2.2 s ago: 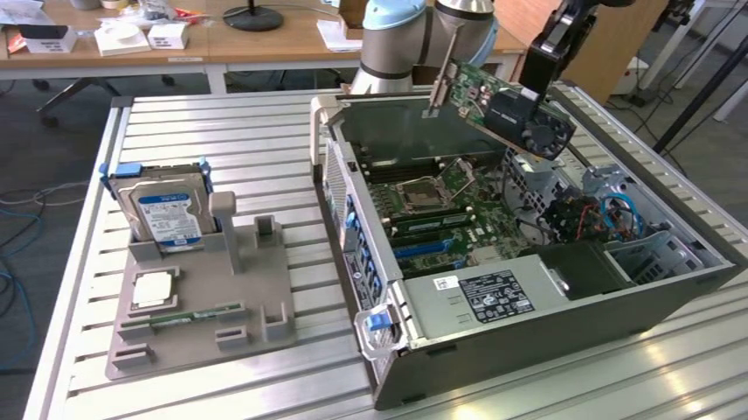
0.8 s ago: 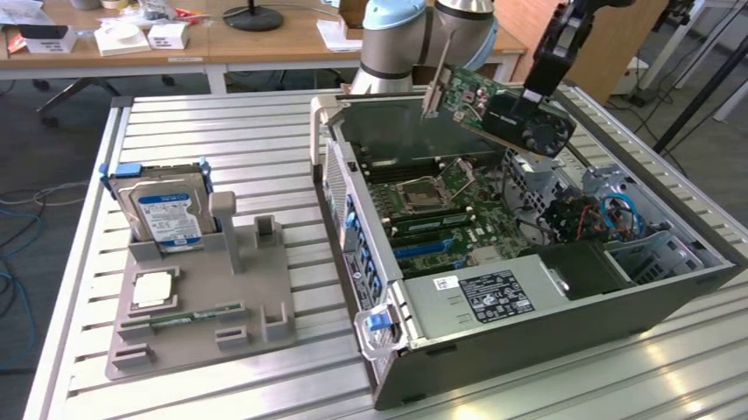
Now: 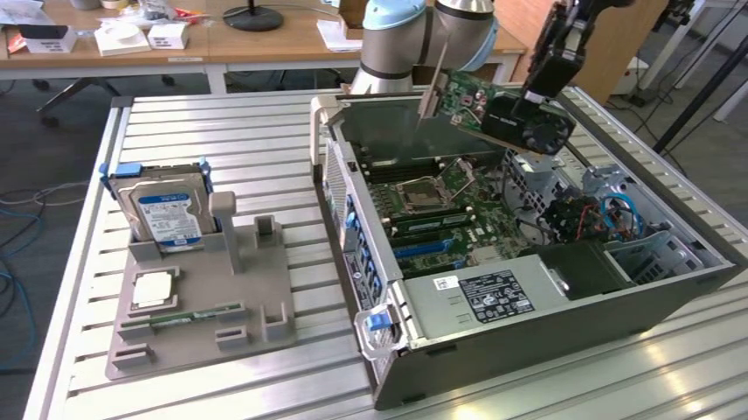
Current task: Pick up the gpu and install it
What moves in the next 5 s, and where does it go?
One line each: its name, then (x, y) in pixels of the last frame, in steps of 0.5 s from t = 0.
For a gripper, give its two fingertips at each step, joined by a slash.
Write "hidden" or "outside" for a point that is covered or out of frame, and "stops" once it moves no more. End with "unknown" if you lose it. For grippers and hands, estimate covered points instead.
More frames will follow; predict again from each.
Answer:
green graphics card with black fan: (497, 112) (496, 113) (495, 115) (495, 117) (494, 119) (494, 120) (494, 122) (494, 123) stops

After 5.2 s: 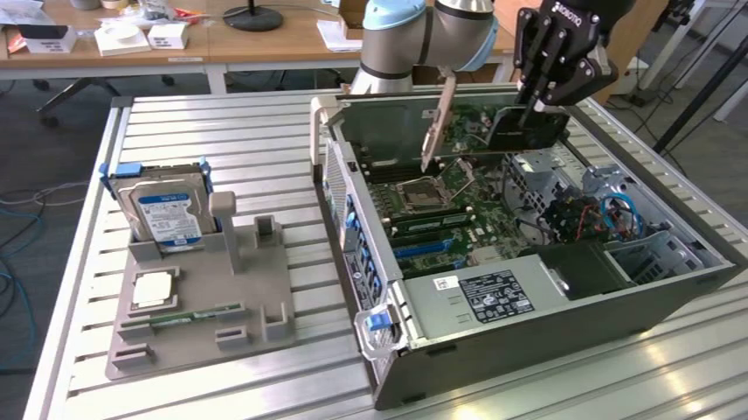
green graphics card with black fan: (494, 128) (495, 130) (495, 132) (496, 132) (493, 137) (491, 143) (489, 149) (487, 154) (484, 160) (482, 164) (480, 169)
gripper: (520, 116)/(527, 125) (520, 117)/(527, 126) (519, 118)/(527, 127) (519, 119)/(527, 127) (517, 123)/(525, 132) (514, 129)/(522, 138) (512, 135)/(520, 144) (510, 140)/(517, 149) (507, 146)/(514, 155) (505, 151)/(512, 160) (503, 156)/(510, 165)

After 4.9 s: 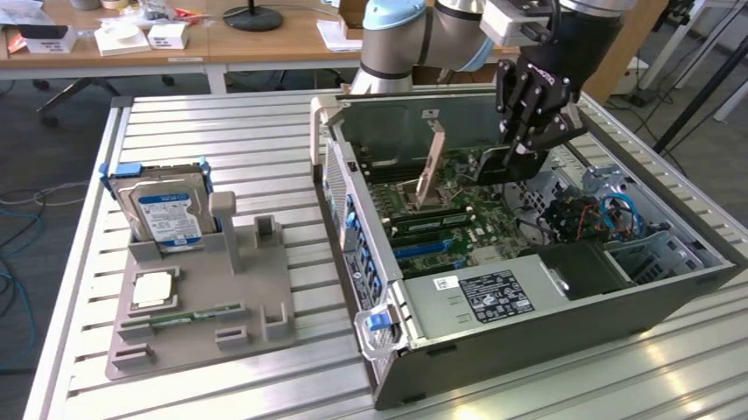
green graphics card with black fan: (480, 168) (478, 173) (476, 178) (475, 181) (475, 182) (474, 184) (474, 186) (473, 188) stops
gripper: (503, 155)/(510, 164) (501, 159)/(508, 168) (498, 167)/(505, 175) (498, 167)/(505, 175) (497, 168)/(504, 177) (496, 170)/(503, 179) (495, 173)/(501, 182) (494, 176)/(500, 185) stops

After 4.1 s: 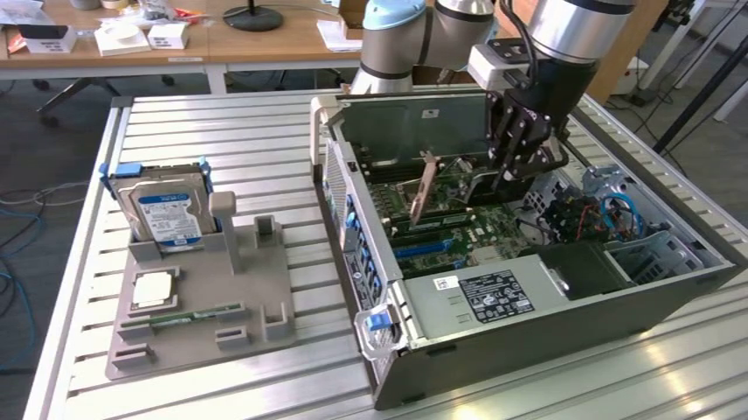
green graphics card with black fan: (472, 190) (471, 192) (471, 194) (470, 195) (469, 197) (467, 200) (466, 204) (465, 206) stops
gripper: (493, 179)/(499, 188) (493, 179)/(499, 188) (492, 180)/(498, 189) (491, 183)/(497, 192) (490, 186)/(496, 195) (488, 189)/(494, 198) (487, 192)/(493, 201) (486, 195)/(492, 203) stops

